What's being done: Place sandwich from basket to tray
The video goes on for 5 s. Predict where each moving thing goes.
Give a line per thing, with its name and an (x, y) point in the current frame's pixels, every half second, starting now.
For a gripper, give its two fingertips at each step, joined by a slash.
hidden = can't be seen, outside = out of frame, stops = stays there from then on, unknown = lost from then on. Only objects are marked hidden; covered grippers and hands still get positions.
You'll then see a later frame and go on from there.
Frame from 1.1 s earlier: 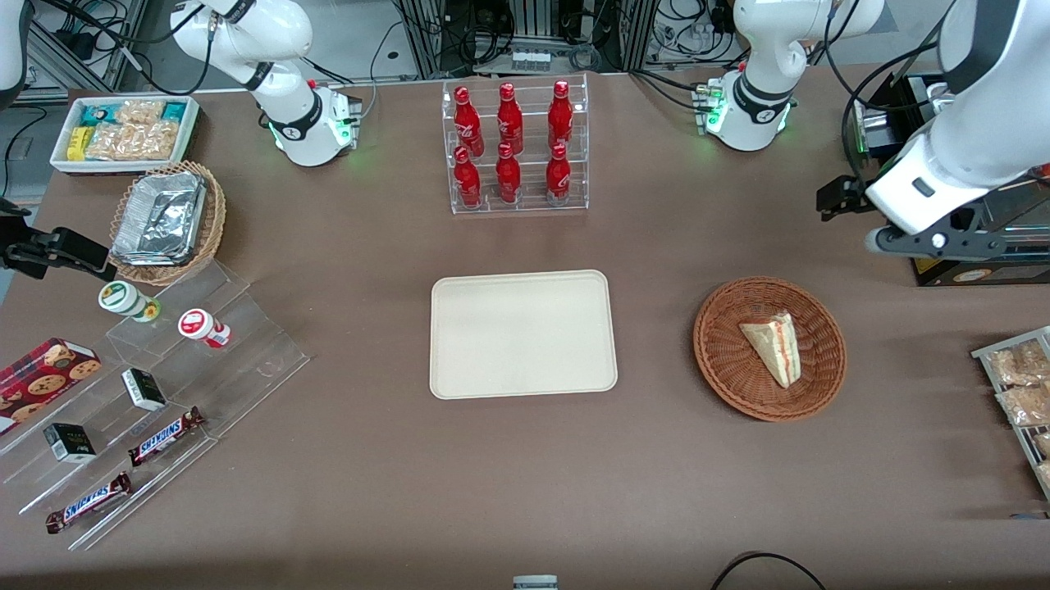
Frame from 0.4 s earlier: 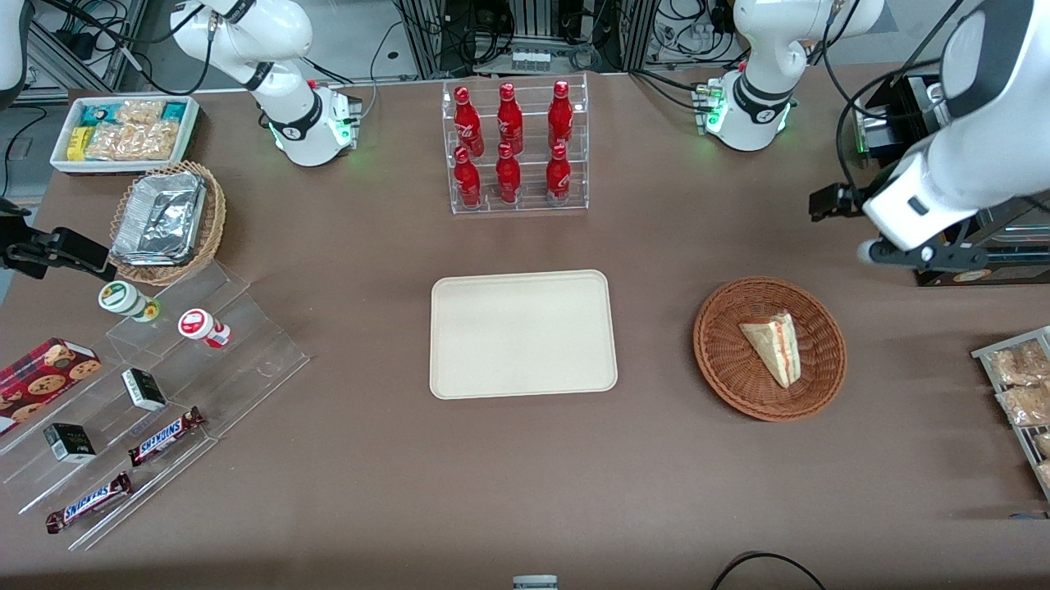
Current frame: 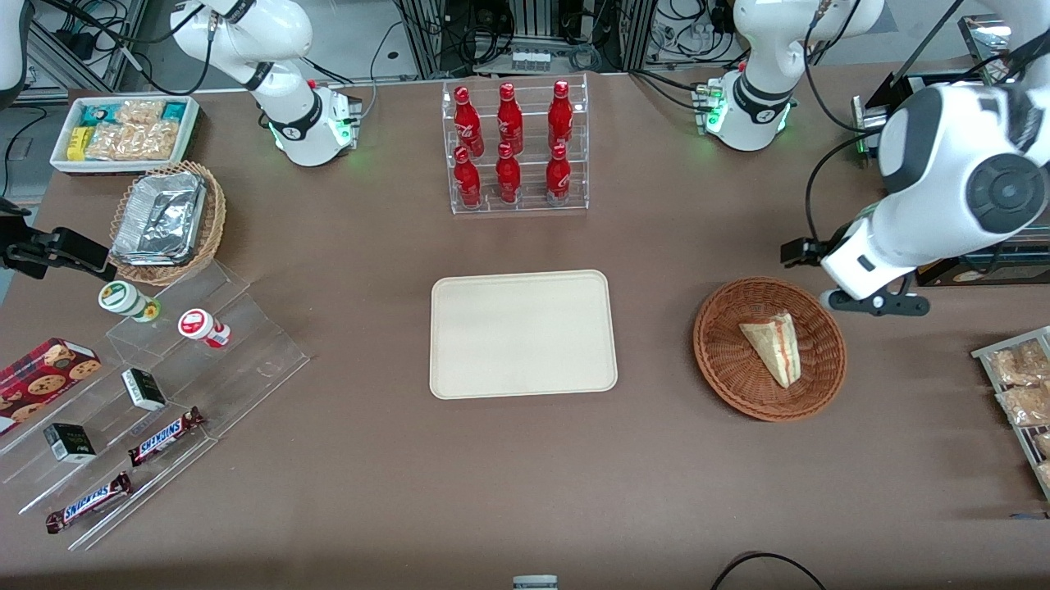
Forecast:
triangular sandwich: (774, 347) (774, 347) (774, 347) (774, 347) (774, 347) (753, 345) (720, 342) (657, 340) (582, 338) (520, 336) (520, 336)
gripper: (789, 263)/(845, 266) (769, 294)/(820, 297) (773, 321)/(818, 312) (765, 337)/(802, 315) (757, 338)/(790, 318) (767, 335)/(779, 329) (735, 324)/(742, 321) (636, 314)/(644, 313) (541, 314)/(548, 312) (511, 317)/(518, 315) (507, 320)/(527, 315)

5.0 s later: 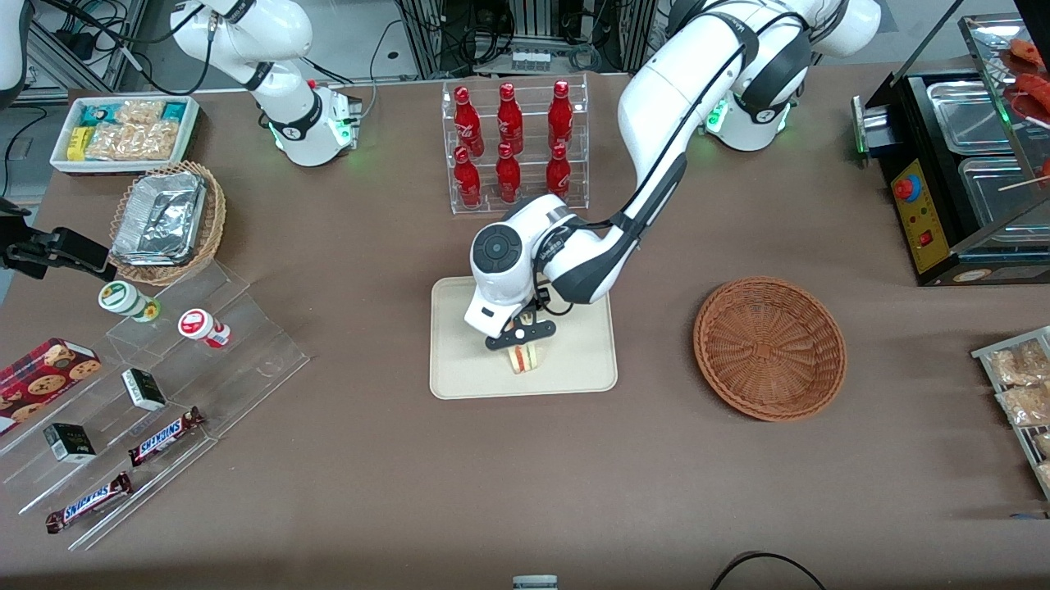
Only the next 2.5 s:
gripper: (506, 320)/(527, 315) (489, 323)/(534, 311) (541, 335)/(591, 322) (651, 351)/(705, 344) (750, 310)/(809, 315) (840, 242)/(906, 249)

